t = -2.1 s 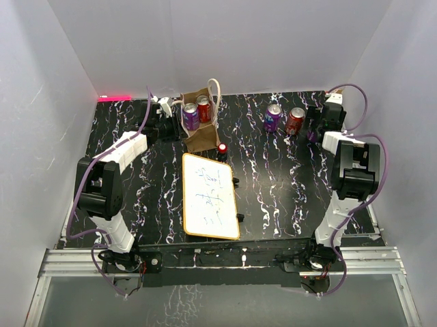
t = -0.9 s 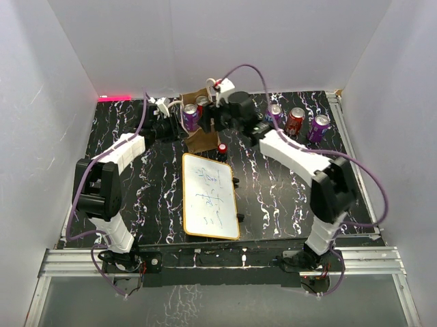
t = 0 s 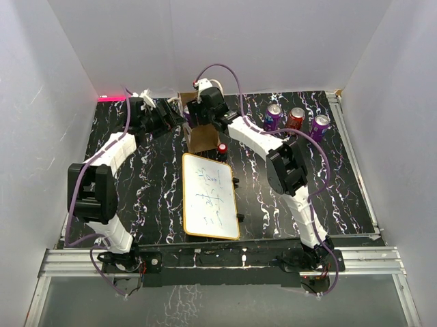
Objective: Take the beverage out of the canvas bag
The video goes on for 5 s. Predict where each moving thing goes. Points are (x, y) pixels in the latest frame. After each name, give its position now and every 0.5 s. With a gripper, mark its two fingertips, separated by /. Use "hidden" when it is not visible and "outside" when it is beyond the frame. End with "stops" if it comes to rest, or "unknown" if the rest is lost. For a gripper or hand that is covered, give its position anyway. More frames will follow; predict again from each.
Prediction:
purple soda can: (191, 117) (191, 117) (191, 117) (191, 117) hidden hidden hidden (189, 97) (215, 105) (260, 140) (277, 149)
left gripper: (179, 113)/(184, 122) (171, 114)/(174, 120) (169, 124)/(169, 128) (168, 129)/(168, 132) stops
right gripper: (189, 121)/(205, 119) (190, 117)/(206, 116) (186, 118)/(202, 116) (182, 119)/(198, 117) (181, 120)/(197, 118) (182, 121)/(197, 118) (182, 114)/(197, 112) (182, 99)/(197, 97) (208, 106)/(223, 105) (253, 138)/(268, 140) (270, 148)/(285, 150)

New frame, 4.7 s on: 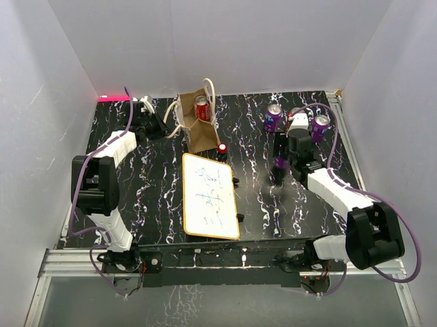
purple soda can: (282, 156) (272, 142) (271, 139) stops
right gripper: (275, 154)/(290, 156) (266, 142)/(281, 144) (264, 139)/(279, 141) (263, 138)/(279, 140) (253, 159)/(269, 160) (209, 143)/(226, 143) (195, 129)/(212, 129) (193, 121)/(211, 120) (191, 114)/(210, 112) (190, 114)/(208, 112) (190, 112)/(206, 111)

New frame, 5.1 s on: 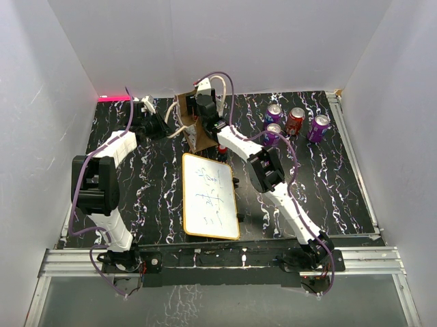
red cola can: (198, 110) (197, 108) (196, 98) (203, 88) (241, 126) (290, 165) (292, 151) (293, 145) stops
left gripper: (169, 130)/(169, 134) (169, 130)/(169, 134) (169, 130)/(169, 134) (169, 130)/(169, 134) (169, 130)/(169, 134) (169, 132)/(169, 135) (169, 132)/(169, 136) (169, 132)/(169, 136) (169, 132)/(169, 136) (171, 126)/(173, 136) (172, 116)/(175, 132)
right gripper: (190, 112)/(206, 111) (190, 110)/(205, 109) (188, 100)/(203, 99) (195, 88)/(210, 89) (234, 125)/(249, 127) (282, 162)/(299, 165) (284, 148)/(300, 152) (285, 143)/(301, 147) (284, 143)/(301, 146) (268, 156)/(285, 159) (253, 174)/(270, 176)

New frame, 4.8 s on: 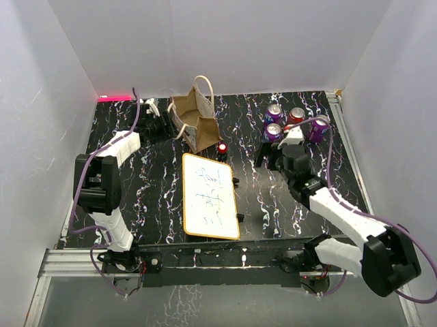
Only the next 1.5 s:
left gripper: (173, 121)/(175, 136) (170, 106)/(172, 122) (164, 97)/(157, 118) (164, 106)/(148, 133)
right gripper: (257, 165)/(273, 168) (246, 180)/(264, 180) (259, 142)/(273, 156) (276, 119)/(286, 145)

